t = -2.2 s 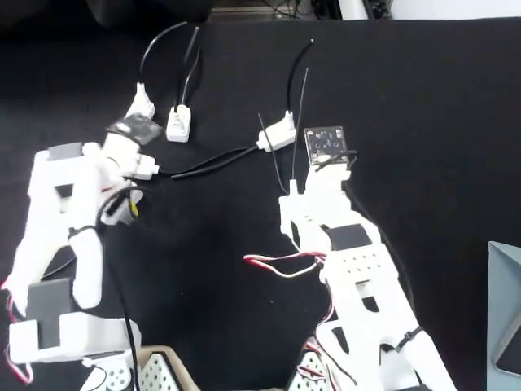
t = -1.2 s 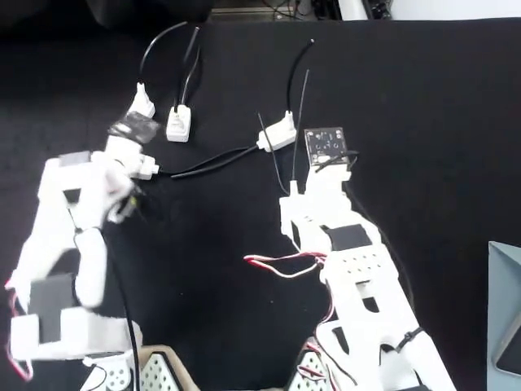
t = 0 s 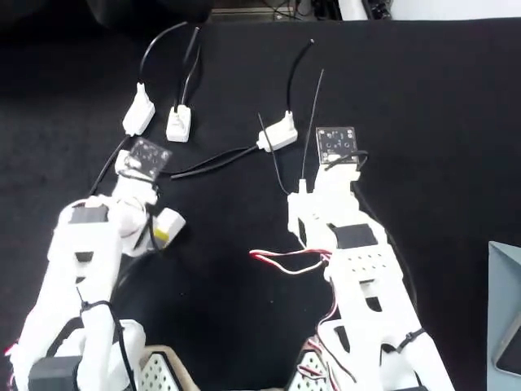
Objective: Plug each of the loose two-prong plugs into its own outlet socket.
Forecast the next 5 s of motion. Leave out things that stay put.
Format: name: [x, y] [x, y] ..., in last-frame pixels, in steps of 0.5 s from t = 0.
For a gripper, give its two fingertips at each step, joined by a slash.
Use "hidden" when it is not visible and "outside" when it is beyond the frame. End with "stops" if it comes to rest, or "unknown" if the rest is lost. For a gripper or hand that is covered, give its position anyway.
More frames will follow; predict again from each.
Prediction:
white two-prong plug with black cord: [303, 195] [282, 203] [237, 225] [207, 243] [213, 244] [211, 238] [196, 230] [179, 223] [170, 221] stops
left gripper: [168, 239]/[143, 223] [187, 218]/[142, 209] [188, 206]/[137, 207] [194, 216]/[141, 211] [203, 229]/[155, 213] [205, 228]/[156, 213] [171, 213]/[123, 212] [128, 195]/[80, 212] [111, 187]/[64, 212] stops
right gripper: [296, 200]/[310, 200] [277, 209]/[290, 206] [233, 233]/[245, 226] [204, 251]/[215, 241] [207, 248]/[218, 239] [205, 242]/[216, 233] [191, 235]/[202, 227] [174, 228]/[186, 221] [166, 226]/[177, 219] stops

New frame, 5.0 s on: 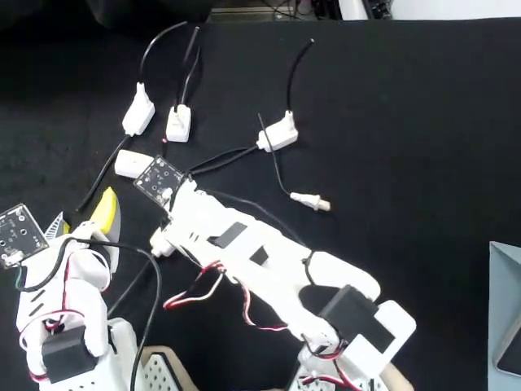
white outlet socket with black cord: [168, 235] [173, 237] [173, 237] [173, 237] hidden hidden hidden hidden [148, 127] [144, 128] [142, 129]
white two-prong plug with black cord: [168, 223] [176, 223] [177, 223] [177, 223] hidden hidden hidden hidden [168, 125] [166, 128] [164, 134]
white outlet socket with black cord: [136, 165] [136, 165] [136, 165] [136, 165] [136, 165] [136, 165] [136, 165] [136, 165] [136, 165] [127, 163] [117, 159]
white outlet socket with inserted plug: [178, 124] [178, 124] [178, 124] [178, 124] [178, 124] [178, 124] [181, 124] [189, 124] [197, 125] stops
left gripper: [110, 187]/[63, 212] [122, 197]/[72, 212] [149, 230]/[101, 224] [174, 247]/[134, 224] [160, 211]/[124, 194] [145, 174]/[114, 165] [143, 154]/[113, 144] [160, 157]/[125, 138] [176, 160]/[138, 132] [165, 162]/[127, 138] [151, 150]/[112, 138]
right gripper: [163, 227]/[174, 221] [186, 232]/[203, 219] [229, 229]/[246, 216] [253, 222]/[270, 211] [255, 222]/[272, 210] stops

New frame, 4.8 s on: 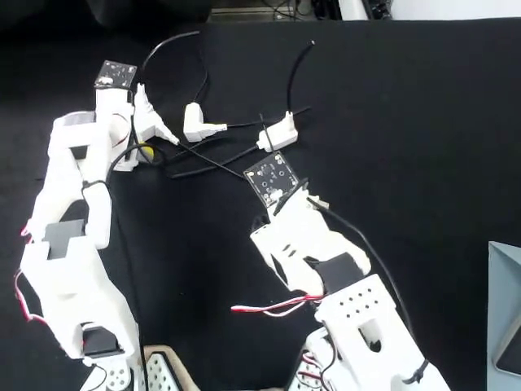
white outlet socket with black cord: [117, 159] [116, 159] [120, 179] [122, 179] [123, 180] [133, 209] [145, 239] [153, 250] [160, 255] [167, 260] [155, 256]
left gripper: [152, 154]/[114, 138] [150, 144]/[110, 137] [148, 172]/[111, 163] [153, 184]/[116, 169] [148, 186]/[115, 172] [155, 210]/[125, 197] [167, 235]/[139, 224] [175, 251]/[147, 237] [181, 265]/[153, 247] [188, 279]/[159, 257] [177, 270]/[145, 250]

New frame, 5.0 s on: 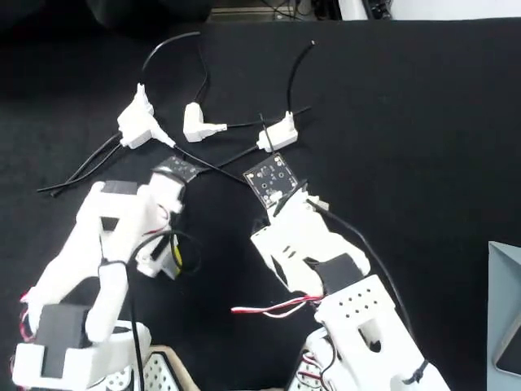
white outlet socket with black cord: [155, 256] [148, 253] hidden hidden [167, 261] [145, 249] [145, 252] stops
left gripper: [177, 270]/[145, 250] [164, 258]/[138, 245] [166, 246]/[141, 234] [182, 271]/[158, 255] [184, 264]/[156, 251] [163, 243]/[133, 238] [155, 241]/[125, 237] [151, 247]/[122, 240] [141, 247]/[110, 244] stops
right gripper: [257, 223]/[274, 212] [257, 223]/[274, 212] [257, 223]/[274, 212] [267, 219]/[285, 209] [269, 218]/[287, 209] [269, 218]/[287, 209] [269, 218]/[287, 209] [272, 221]/[290, 210] [292, 218]/[309, 204] [300, 209]/[315, 192] [304, 208]/[315, 192]

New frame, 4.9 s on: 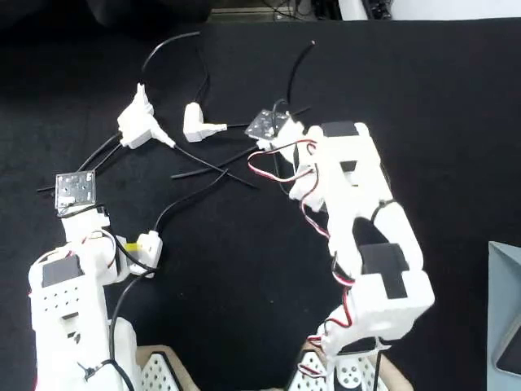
white two-prong plug with black cord: [310, 201] [309, 200] [299, 198] [277, 200] [229, 216] [179, 237] [187, 243] [192, 245] [201, 242] [207, 242] [209, 242]
left gripper: [138, 246]/[107, 244] [138, 246]/[107, 244] [138, 242]/[104, 240] [137, 232]/[98, 232] [142, 211]/[93, 216] [163, 211]/[115, 209] [174, 221]/[128, 211] [163, 226]/[117, 219] [144, 236]/[98, 231] [161, 254]/[117, 242] [170, 255]/[136, 242]
right gripper: [304, 209]/[315, 192] [304, 206]/[313, 193] [295, 205]/[304, 195] [274, 207]/[286, 199] [226, 224]/[237, 215] [176, 244]/[187, 234] [182, 248]/[192, 239] [187, 250]/[197, 240] [195, 248]/[206, 239] [200, 248]/[211, 239] [202, 248]/[213, 239]

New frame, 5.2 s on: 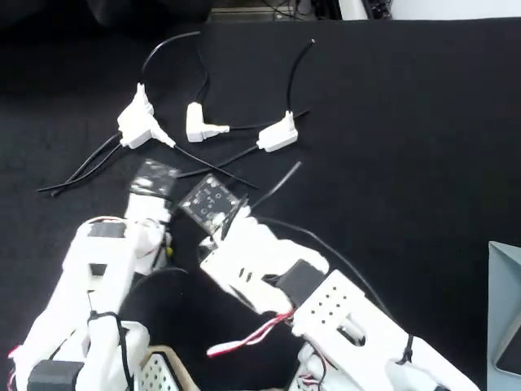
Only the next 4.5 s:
white two-prong plug with black cord: [210, 242] [228, 235] [228, 227] [208, 234] hidden hidden hidden hidden hidden [191, 239]
left gripper: [172, 253]/[142, 241] [194, 251]/[164, 233] [183, 237]/[146, 222] [132, 211]/[86, 216] [101, 205]/[57, 224] [102, 205]/[58, 224] [102, 206]/[58, 225] [103, 206]/[59, 225] [103, 206]/[59, 225] [162, 223]/[112, 222]
right gripper: [204, 248]/[214, 239] [221, 242]/[232, 232] [222, 235]/[233, 225] [197, 242]/[208, 231] [175, 245]/[186, 235] [178, 246]/[189, 236] [181, 247]/[192, 236] [184, 248]/[195, 237] [186, 251]/[199, 235] [227, 239]/[243, 225]

